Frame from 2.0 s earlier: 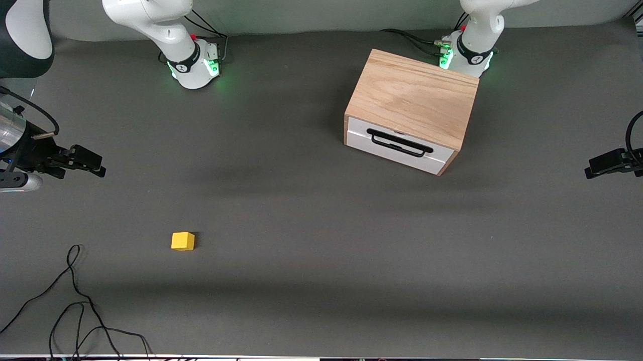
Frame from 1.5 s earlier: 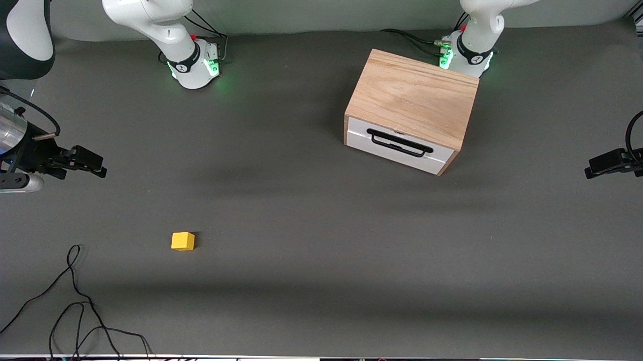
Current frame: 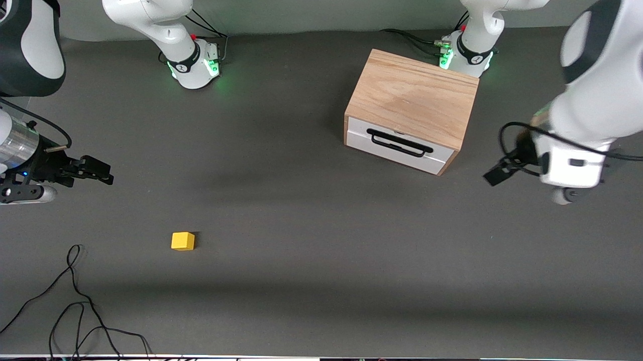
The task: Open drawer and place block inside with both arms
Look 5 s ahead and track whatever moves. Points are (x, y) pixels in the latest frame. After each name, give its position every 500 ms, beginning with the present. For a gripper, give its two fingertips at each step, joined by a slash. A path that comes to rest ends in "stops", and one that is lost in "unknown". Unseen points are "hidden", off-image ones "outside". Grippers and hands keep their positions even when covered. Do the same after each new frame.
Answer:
white-fronted wooden drawer: (405, 128) (405, 128) (405, 128) (405, 128) (405, 128) (405, 128) (405, 129) (404, 131) (402, 135) (400, 139) (399, 143)
robot's left gripper: (488, 178)/(518, 153) (412, 191)/(433, 162) (381, 182)/(402, 158) (381, 173)/(401, 151) (382, 168)/(400, 148) (381, 165)/(399, 145) (383, 159)/(396, 146) (389, 154)/(392, 150) (387, 158)/(390, 154) (383, 169)/(386, 166) (381, 175)/(384, 171)

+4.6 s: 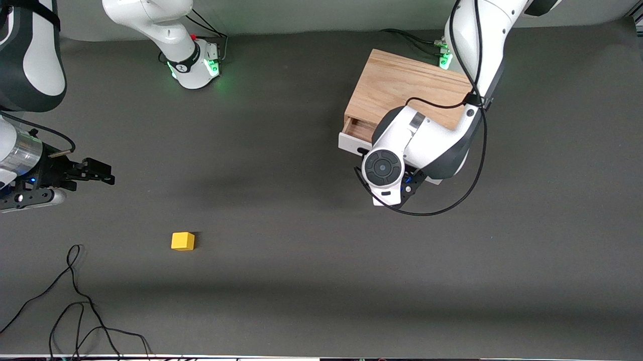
white-fronted wooden drawer: (400, 140) (398, 144) (396, 148) (395, 150) (393, 156) stops
robot's left gripper: (382, 171)/(385, 167) (380, 177)/(383, 173) (378, 181)/(381, 177) (377, 184)/(380, 181) (367, 206)/(375, 196) (366, 220)/(385, 195) (399, 210)/(419, 181) (463, 183)/(496, 161) (515, 179)/(558, 174) (519, 172)/(564, 168) (521, 172)/(565, 167)
robot's right gripper: (77, 187)/(112, 181) (77, 187)/(112, 181) (77, 187)/(112, 182) (77, 187)/(112, 182) (77, 187)/(112, 182) (77, 187)/(112, 182) (75, 190)/(111, 184) (82, 203)/(117, 198) (122, 235)/(153, 230) (155, 246)/(182, 241) (164, 242)/(190, 239)

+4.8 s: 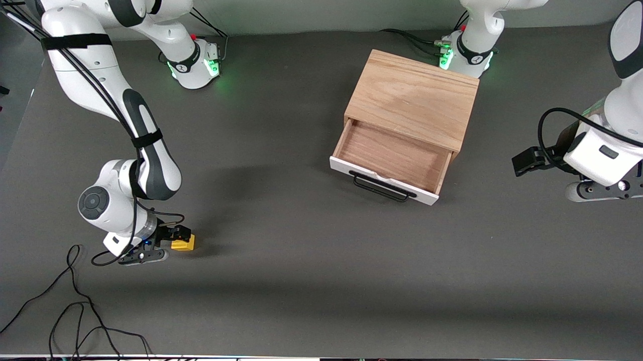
yellow block: (183, 241) (184, 242) (185, 242) (231, 218) (293, 186) (355, 153) hidden hidden hidden hidden (383, 155)
robot's left gripper: (518, 172)/(563, 168) (529, 166)/(574, 160) (525, 157)/(567, 147) (532, 159)/(575, 149) (536, 154)/(581, 146) (545, 154)/(590, 148) stops
robot's right gripper: (160, 243)/(186, 239) (170, 243)/(196, 239) (177, 244)/(192, 243) (195, 239)/(211, 238) (245, 198)/(264, 202) (340, 149)/(359, 153) (371, 148)/(388, 151) (371, 152)/(388, 156) (372, 151)/(388, 155) (372, 152)/(388, 157) (371, 149)/(399, 156)

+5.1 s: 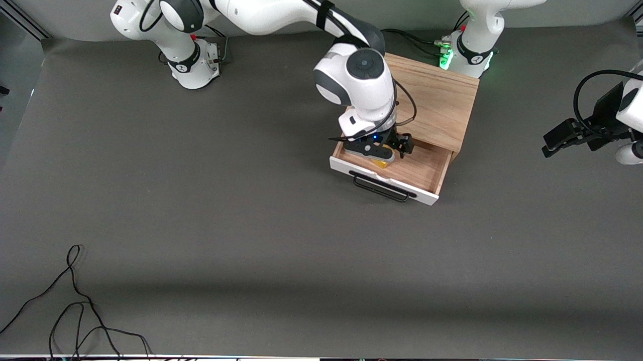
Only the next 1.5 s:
robot's right gripper: (372, 148)/(401, 155) (308, 162)/(344, 169) (160, 191)/(193, 197) (104, 189)/(138, 193)

